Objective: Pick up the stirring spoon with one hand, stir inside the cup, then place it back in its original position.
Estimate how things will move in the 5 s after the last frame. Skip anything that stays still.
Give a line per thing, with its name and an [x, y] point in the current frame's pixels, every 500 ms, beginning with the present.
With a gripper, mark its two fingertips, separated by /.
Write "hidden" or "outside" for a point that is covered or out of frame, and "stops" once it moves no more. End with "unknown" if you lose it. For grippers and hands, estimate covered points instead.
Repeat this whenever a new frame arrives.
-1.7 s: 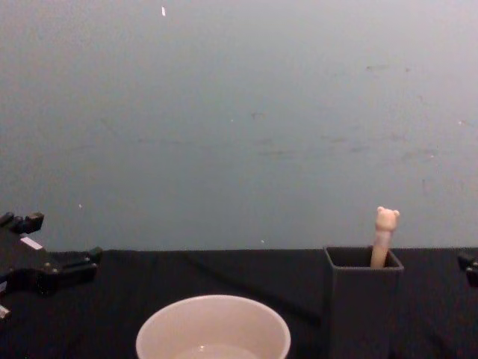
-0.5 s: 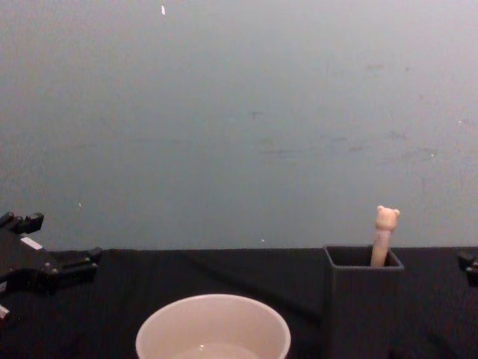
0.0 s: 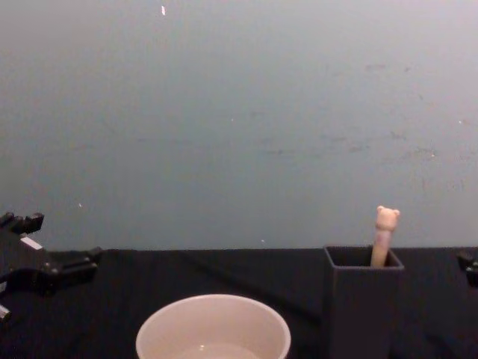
spoon with bear-shaped handle: [376, 277] [376, 277] [376, 277] [376, 277] [376, 277] [376, 277] [376, 277] [376, 277] [376, 261] [377, 223] [370, 148]
robot's right gripper: [467, 260]/outside [467, 260]/outside [443, 241]/outside [409, 243]/[454, 218] [370, 238]/[414, 219] [355, 235]/[398, 217] [358, 234]/[395, 219] [369, 230]/[387, 222] [374, 227]/[384, 223] [378, 170]/[388, 166] [398, 65]/[409, 63]

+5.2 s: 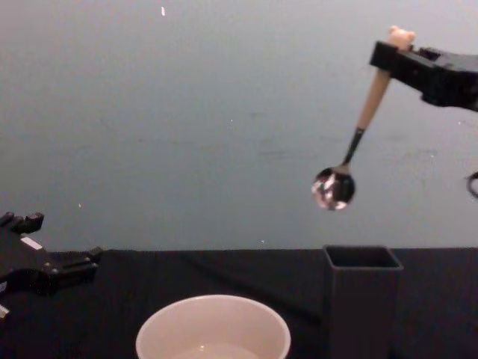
spoon with bear-shaped handle: [364, 120] [274, 182] [244, 235] [222, 280] [233, 287] [223, 300] [201, 317] [217, 297] [244, 294] [242, 312] [210, 317]
robot's right gripper: [380, 54]/[391, 52] [281, 111]/[292, 107] [233, 195]/[244, 185] [213, 226]/[224, 216] [215, 238]/[226, 228] [240, 247]/[250, 236] [195, 268]/[206, 255] [206, 240]/[217, 230] [234, 240]/[245, 230] [238, 261]/[249, 249] [195, 255]/[207, 244]

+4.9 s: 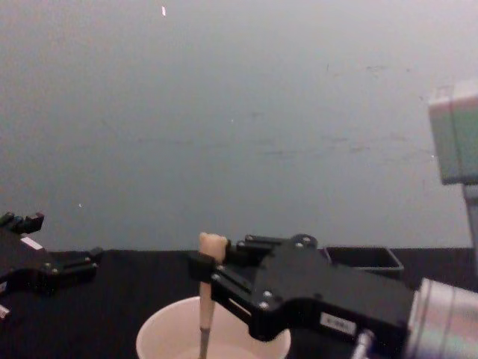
spoon with bear-shaped handle: [205, 321] [226, 303] [245, 293] [246, 316] [205, 310] [217, 289] [240, 287] [233, 311] [213, 318] [209, 295] [231, 265]
robot's right gripper: [199, 263]/[211, 251] [217, 237]/[229, 227] [241, 238]/[252, 228] [242, 254]/[252, 243] [186, 261]/[199, 249] [210, 232]/[222, 223] [227, 234]/[239, 225] [244, 249]/[255, 239] [199, 260]/[211, 248] [202, 236]/[214, 226] [217, 233]/[229, 225]

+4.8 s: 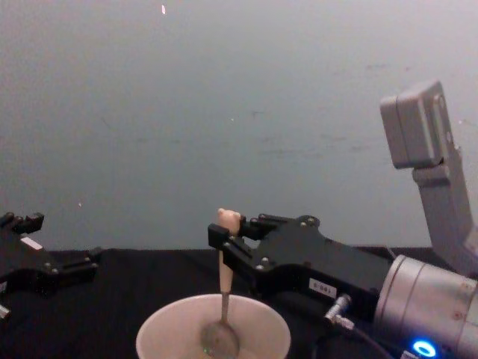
spoon with bear-shaped handle: [226, 286] [239, 234] [252, 183] [288, 145] [358, 129] [364, 184] [365, 228] [367, 248] [370, 268] [370, 277] [372, 279]
robot's right gripper: [216, 233]/[228, 224] [216, 233]/[228, 225] [224, 180]/[236, 172] [299, 47]/[311, 43] [362, 62]/[374, 57] [367, 119]/[379, 114] [366, 167]/[378, 164] [369, 206]/[382, 203] [369, 222]/[382, 219] [368, 228]/[381, 225] [358, 228]/[386, 222]

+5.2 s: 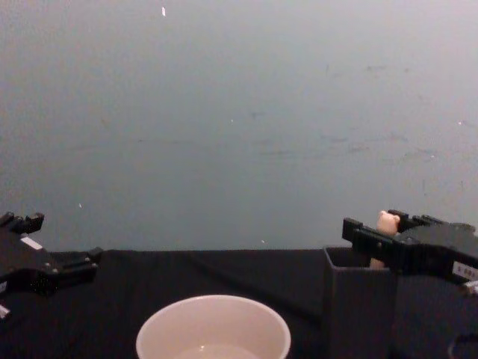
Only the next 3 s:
robot's right gripper: [353, 229]/[390, 220] [344, 226]/[401, 213] [403, 136]/[465, 129] [418, 253]/outside [415, 277]/[474, 257] stops

